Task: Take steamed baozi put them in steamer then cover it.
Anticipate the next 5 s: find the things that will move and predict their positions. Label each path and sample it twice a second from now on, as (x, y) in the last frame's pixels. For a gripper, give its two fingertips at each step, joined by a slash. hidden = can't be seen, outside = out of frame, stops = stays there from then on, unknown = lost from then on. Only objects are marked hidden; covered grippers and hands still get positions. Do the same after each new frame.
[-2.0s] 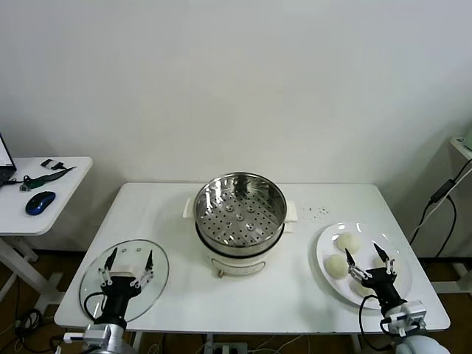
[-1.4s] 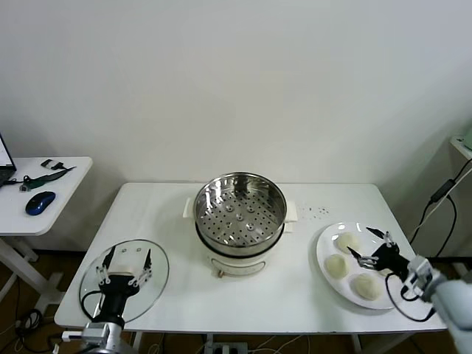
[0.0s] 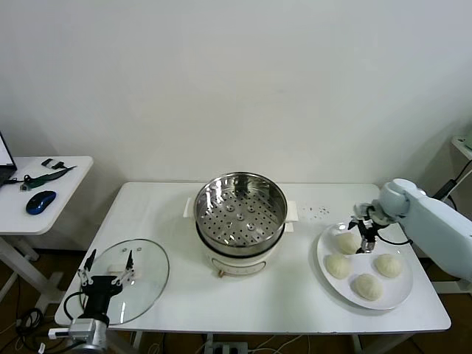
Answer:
white baozi: (348, 243) (347, 242) (338, 217) (322, 178) (287, 184) (252, 190) (245, 198) stops
robot's left gripper: (95, 249)/(130, 249) (92, 248)/(128, 249) (91, 249)/(127, 249) (96, 253)/(132, 253) (99, 255)/(134, 256) (98, 256)/(133, 257) (101, 257)/(135, 258) (103, 257)/(138, 258) (106, 256)/(140, 257) (104, 257)/(139, 259) (99, 262)/(134, 263)
robot's right gripper: (347, 233)/(355, 256) (347, 235)/(354, 255) (338, 212)/(348, 230) (305, 167)/(323, 181) (256, 169)/(279, 174) (237, 193)/(258, 194) (234, 202)/(259, 203) (239, 189)/(266, 190) (278, 170)/(301, 188) (333, 218)/(344, 245) (344, 252)/(352, 279)

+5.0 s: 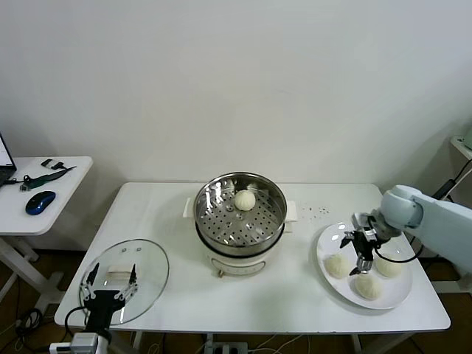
white baozi: (337, 265) (337, 265) (338, 263) (335, 224) (305, 199) (261, 201) (222, 208) (220, 217) stops
robot's left gripper: (99, 262)/(134, 263) (98, 266)/(133, 267) (97, 266)/(133, 267) (101, 266)/(136, 267) (109, 265)/(144, 267) (110, 266)/(145, 268) (110, 267)/(145, 269) (111, 266)/(145, 268) (112, 263)/(147, 265) (113, 263)/(148, 266) (112, 269)/(147, 272)
robot's right gripper: (344, 252)/(352, 279) (340, 255)/(346, 280) (339, 257)/(344, 278) (337, 208)/(342, 229) (289, 159)/(293, 180) (242, 174)/(244, 194) (223, 202)/(226, 222) (222, 203)/(226, 228) (260, 189)/(266, 214) (318, 208)/(327, 235) (353, 253)/(363, 281)

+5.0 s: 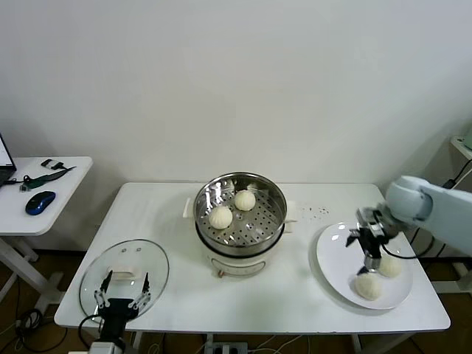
white baozi: (368, 286) (368, 286) (368, 284) (362, 249) (322, 195) (267, 198) (246, 226) (244, 235) stops
robot's left gripper: (112, 269)/(147, 272) (111, 274)/(146, 276) (111, 275)/(145, 277) (112, 275)/(147, 277) (115, 274)/(149, 277) stops
robot's right gripper: (353, 253)/(363, 281) (367, 272)/(378, 300) (367, 277)/(376, 298) (357, 239)/(371, 258) (310, 183)/(332, 192) (249, 200)/(272, 201) (236, 231)/(259, 229) (232, 238)/(261, 236) (241, 210)/(270, 213) (304, 185)/(323, 208) (365, 224)/(376, 251)

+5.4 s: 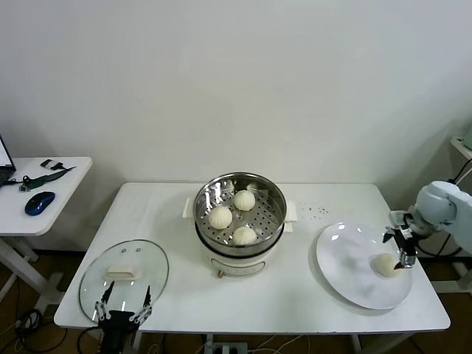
white baozi: (388, 265) (388, 265) (386, 263) (367, 244) (323, 200) (279, 176) (265, 197) (262, 212) stops
robot's left gripper: (115, 280)/(149, 284) (113, 283)/(148, 287) (114, 285)/(148, 288) (117, 283)/(152, 286) (126, 281)/(160, 286) (132, 277)/(165, 282) (128, 275)/(162, 280) (128, 273)/(161, 278) (129, 269)/(162, 274) (128, 269)/(162, 275) (123, 261)/(157, 267)
robot's right gripper: (388, 246)/(397, 272) (389, 253)/(399, 280) (388, 257)/(395, 278) (373, 237)/(378, 256) (327, 180)/(330, 198) (279, 169)/(281, 187) (263, 194)/(265, 212) (266, 202)/(268, 223) (267, 190)/(269, 214) (272, 169)/(271, 194) (284, 151)/(274, 175)

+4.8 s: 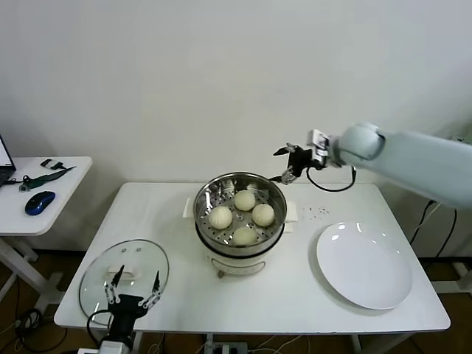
glass lid with white handle: (124, 282) (124, 282) (124, 282) (124, 282) (124, 282) (124, 279) (123, 276) (120, 273) (108, 261) (128, 244) (172, 227)
robot's left gripper: (125, 265)/(158, 270) (120, 253)/(154, 260) (114, 242)/(140, 258) (121, 254)/(129, 275) (117, 254)/(122, 274) (121, 245)/(125, 263) (122, 246)/(125, 256) (124, 248)/(124, 250) (111, 236)/(112, 238) (107, 210)/(108, 212) (157, 184)/(158, 186)
robot's right gripper: (277, 156)/(272, 181) (298, 153)/(281, 174) (327, 170)/(305, 185) (356, 191)/(331, 201) (365, 204)/(339, 212) (367, 208)/(341, 217) (365, 211)/(339, 220) (365, 212)/(339, 221) stops

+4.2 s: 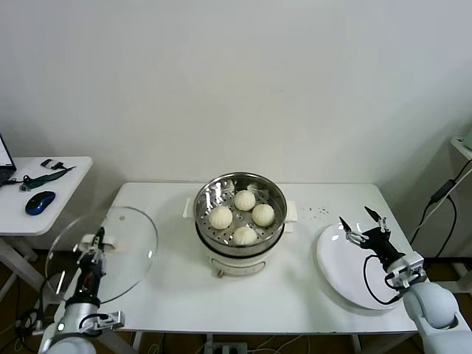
glass lid with white handle: (102, 255) (146, 237) (190, 219) (226, 205) (231, 207) (236, 208) (240, 209) stops
robot's left gripper: (104, 228)/(105, 230) (124, 198)/(125, 200) (180, 179)/(181, 181) (229, 175)/(229, 178) (245, 177)/(245, 179) (243, 180)/(243, 182) (241, 182)/(241, 184) (241, 184)/(241, 186) (234, 180)/(236, 194) (212, 182)/(219, 205) (143, 195)/(166, 213)
robot's right gripper: (366, 212)/(340, 222) (365, 212)/(340, 222) (369, 215)/(344, 224) (373, 219)/(347, 229) (375, 222)/(350, 231) (375, 222)/(350, 232) (374, 223)/(349, 233) (373, 223)/(348, 234) (373, 223)/(348, 233) (372, 222)/(347, 232) (368, 223)/(343, 233)

